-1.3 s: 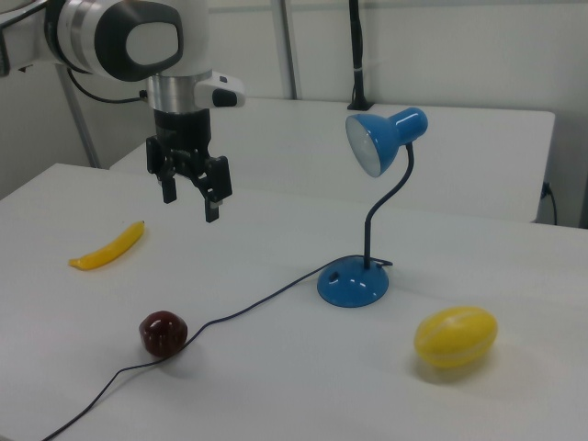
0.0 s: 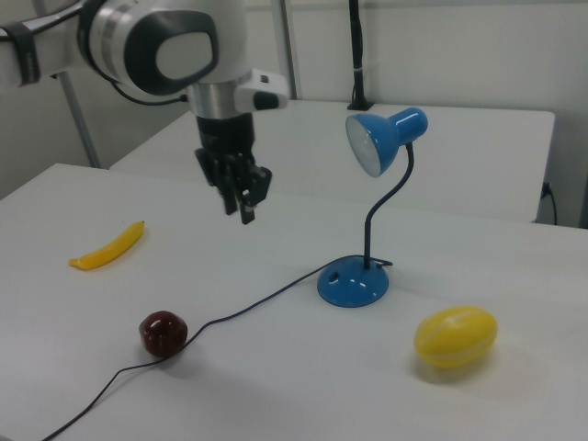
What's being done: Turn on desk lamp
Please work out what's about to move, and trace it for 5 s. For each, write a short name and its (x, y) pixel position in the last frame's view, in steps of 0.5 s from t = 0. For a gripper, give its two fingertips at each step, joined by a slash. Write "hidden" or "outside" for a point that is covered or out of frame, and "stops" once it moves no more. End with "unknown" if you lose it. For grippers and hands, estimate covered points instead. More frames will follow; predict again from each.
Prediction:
robot gripper: (231, 212)/(248, 221) (284, 234)/(294, 239) (337, 256)/(341, 257) (337, 268)/(341, 270) (334, 272)/(338, 273) (331, 269)/(334, 271) (332, 271)/(335, 272) (334, 272)/(336, 274) (335, 274)/(338, 275) (337, 268)/(340, 270) (339, 262)/(342, 264)

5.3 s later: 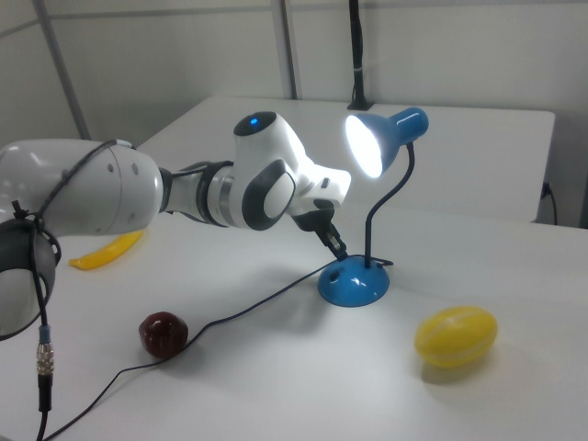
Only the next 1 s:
robot gripper: (340, 257)/(344, 259) (273, 243)/(277, 245) (207, 228)/(210, 230)

